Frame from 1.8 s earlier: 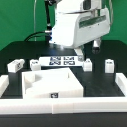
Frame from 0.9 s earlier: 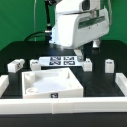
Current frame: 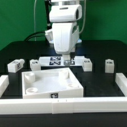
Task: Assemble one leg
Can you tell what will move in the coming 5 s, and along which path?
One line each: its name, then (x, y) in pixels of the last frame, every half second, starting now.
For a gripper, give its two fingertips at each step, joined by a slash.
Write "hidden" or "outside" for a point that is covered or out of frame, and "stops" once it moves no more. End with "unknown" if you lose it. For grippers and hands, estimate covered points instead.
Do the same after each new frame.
white square tabletop: (50, 84) (50, 84) (50, 84) (50, 84) (48, 85) (48, 85) (58, 85) (68, 85) (79, 86) (90, 86) (93, 86)
gripper: (68, 65)/(71, 58) (57, 70)/(54, 64) (54, 78)/(51, 72) (53, 80)/(51, 74) (52, 78)/(52, 76) (52, 77)/(52, 77) (59, 77)/(59, 77) (83, 77)/(83, 76) (93, 78)/(93, 77) (93, 78)/(93, 77) (95, 81)/(91, 74)

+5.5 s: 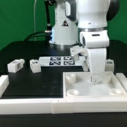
gripper: (95, 82)/(91, 74) (96, 64)/(95, 59) (93, 65)/(96, 59) (87, 62)/(101, 58) (93, 61)/(112, 60) (98, 61)/(117, 59) (98, 60)/(116, 60) (99, 59)/(117, 59) (101, 63)/(118, 63) (100, 64)/(117, 65) (105, 65)/(113, 65)

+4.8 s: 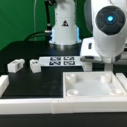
white table leg with tags: (109, 66) (108, 66) (108, 58) (112, 54) (111, 46) (111, 47) (111, 50) (114, 55) (118, 66) (118, 73) (118, 76)
gripper: (103, 65)/(114, 65) (105, 65)/(113, 65) (104, 55)/(112, 55) (107, 51)/(116, 52) (106, 48)/(115, 47) (106, 43)/(115, 41) (103, 50)/(113, 48) (104, 51)/(114, 50) (114, 66)/(125, 64) (109, 73)/(120, 72) (112, 74)/(123, 73)

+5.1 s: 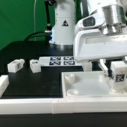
white square tabletop: (92, 86) (92, 85) (92, 85) (92, 85) (92, 85) (92, 85) (92, 85) (94, 85) (95, 86) stops
white table leg with tags: (118, 77) (117, 79) (117, 79) (117, 79) (117, 79) (117, 79) (117, 79) (118, 79) (119, 79) (120, 79) (121, 79)
gripper: (111, 76)/(122, 75) (110, 78)/(120, 77) (104, 79)/(126, 77) (103, 79)/outside (104, 67)/outside (103, 74)/outside (102, 76)/outside (109, 75)/(121, 73) (112, 74)/(124, 75) (116, 72)/(125, 77) (112, 71)/outside

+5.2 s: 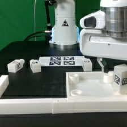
gripper: (109, 73)/outside (108, 76)/outside (111, 77)/outside (116, 75)/outside (117, 74)/(126, 77) (119, 73)/(126, 78) (112, 71)/outside (105, 75)/outside (106, 77)/outside (112, 77)/(124, 76) (113, 76)/(125, 77)

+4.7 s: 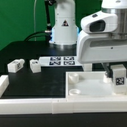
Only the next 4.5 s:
white table leg with tags: (119, 80) (120, 80) (121, 80) stops
gripper: (112, 77)/(124, 76) (115, 75)/(126, 78) (118, 75)/(126, 79) (113, 73)/outside (111, 76)/outside (109, 79)/outside (116, 78)/(126, 77) (117, 76)/outside (119, 75)/outside (114, 73)/outside

